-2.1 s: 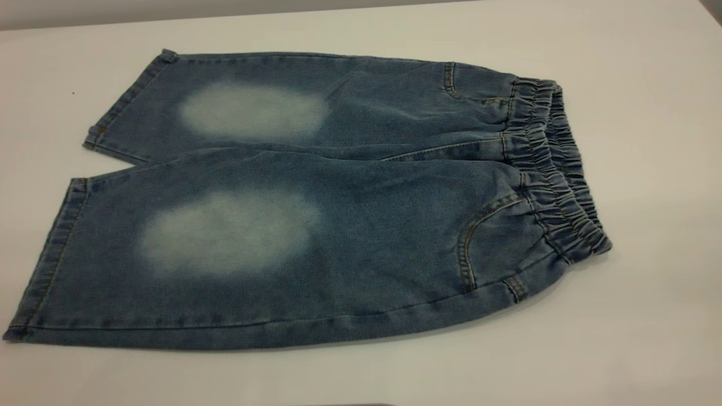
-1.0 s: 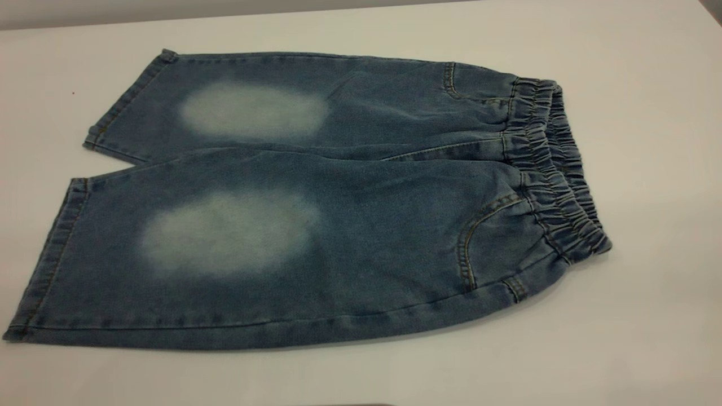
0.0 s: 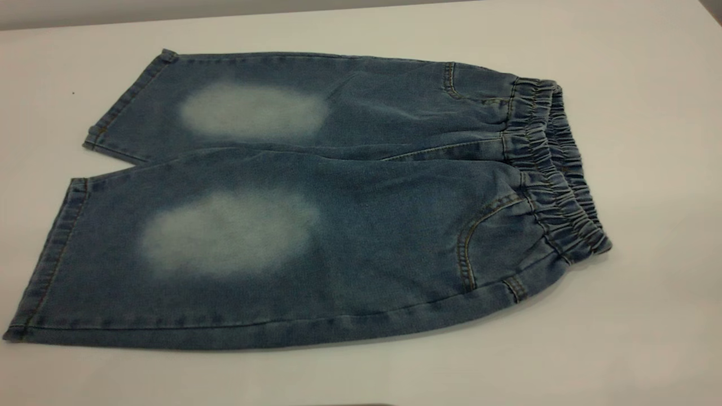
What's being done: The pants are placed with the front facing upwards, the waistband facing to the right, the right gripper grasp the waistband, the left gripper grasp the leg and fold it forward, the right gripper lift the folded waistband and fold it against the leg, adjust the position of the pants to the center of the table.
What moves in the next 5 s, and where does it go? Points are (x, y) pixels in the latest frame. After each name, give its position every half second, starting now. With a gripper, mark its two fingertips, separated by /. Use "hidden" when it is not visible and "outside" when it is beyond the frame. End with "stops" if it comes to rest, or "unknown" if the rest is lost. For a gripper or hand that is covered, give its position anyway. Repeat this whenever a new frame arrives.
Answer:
robot's left gripper: outside outside outside outside/(27, 64) (22, 88)/(64, 75) (63, 87)/(104, 80) (62, 83)/(103, 77) (62, 82)/(103, 76) (62, 82)/(103, 76) (61, 80)/(103, 73) (59, 124)/(98, 128)
robot's right gripper: outside outside outside (664, 158)/outside (590, 220)/(640, 245) (564, 238)/(608, 261) (560, 213)/(597, 244) (560, 223)/(596, 254) (556, 210)/(591, 240) (543, 215)/(573, 243) (557, 223)/(559, 225)

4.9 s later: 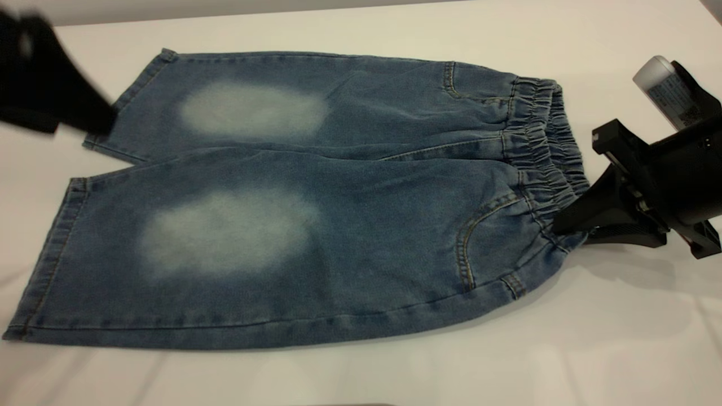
blue denim pants: (311, 203) (309, 203) (308, 203) (308, 203) (306, 203) (308, 210) (314, 201) (319, 166) (339, 146) (354, 144) (360, 144)
robot's left gripper: (56, 98)/(98, 98) (21, 220)/(54, 243) (11, 269)/(39, 296) (39, 287)/(66, 313) (51, 297)/(55, 301) (41, 246)/(45, 249) outside outside (89, 18)/(94, 20) (172, 9)/(184, 15) (178, 15)/(205, 18)
robot's right gripper: (558, 224)/(561, 226) (550, 216)/(552, 218) (549, 215)/(551, 218) (548, 215)/(551, 218) (547, 214)/(550, 217) (543, 215)/(545, 218) (579, 265)/(581, 268) (550, 169)/(552, 173) (559, 86)/(560, 90) (557, 112)/(558, 117) (561, 74)/(566, 99)

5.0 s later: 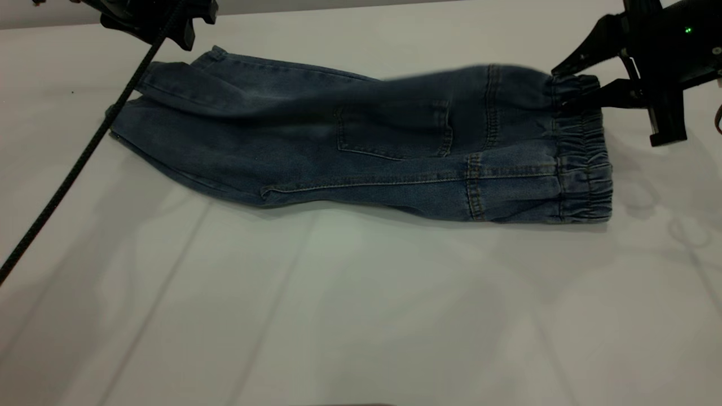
blue denim pants: (360, 144) (357, 137) (357, 135) (357, 135) (360, 129) (361, 126) (359, 115) (402, 113) (412, 114) (399, 120) (390, 123)
robot's left gripper: (177, 13)/(204, 16) (184, 32)/(211, 37) (202, 32)/(229, 39) (206, 28)/(232, 35) (206, 28)/(232, 35) (239, 37)/(265, 46) (345, 105)/(369, 119) (435, 137)/(461, 154) (329, 110)/(353, 126) (337, 131)/(361, 147) outside
robot's right gripper: (560, 77)/(565, 99) (542, 48)/(551, 91) (524, 143)/(554, 179) (513, 179)/(552, 223) (524, 147)/(554, 195) (555, 168)/(562, 177) (561, 76)/(563, 78) outside outside outside outside

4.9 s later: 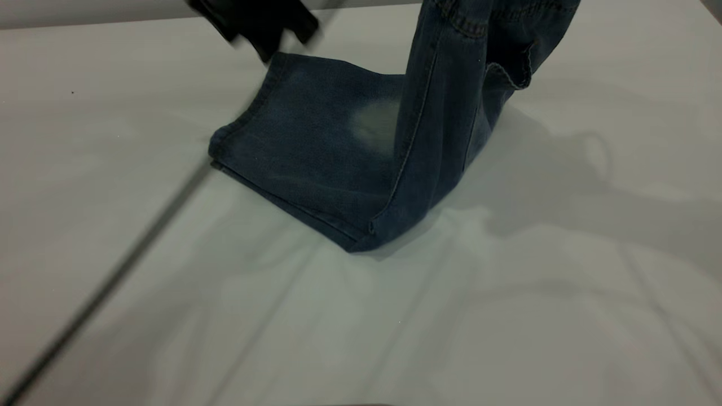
blue denim pants: (395, 122) (375, 127) (355, 136) (335, 147) (318, 142) (307, 138) (302, 138) (302, 138) (302, 138) (302, 138) (299, 151)
robot's left gripper: (259, 11)/(287, 26) outside outside outside outside outside outside outside outside/(255, 2) (265, 71)/(297, 87) (263, 126)/(297, 134)
robot's right gripper: outside outside (289, 44)/(292, 44) (251, 86)/(254, 85) (233, 58)/(273, 54) (217, 121)/(257, 121) (222, 103)/(262, 111) (323, 97)/(358, 91) (523, 33)/(557, 22) (540, 9)/outside (541, 12)/(576, 2)

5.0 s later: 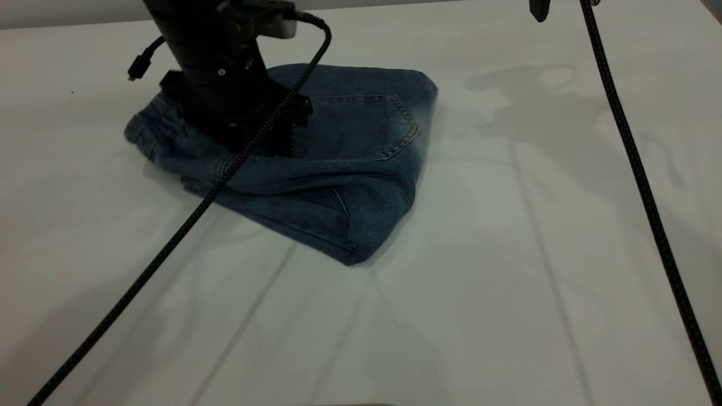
robot's left gripper: (260, 130)/(295, 137) (274, 163)/(315, 157) (272, 99)/(316, 88) outside outside outside outside outside outside outside outside
robot's right gripper: (541, 13)/(576, 2) (542, 13)/(576, 2) outside outside outside stops

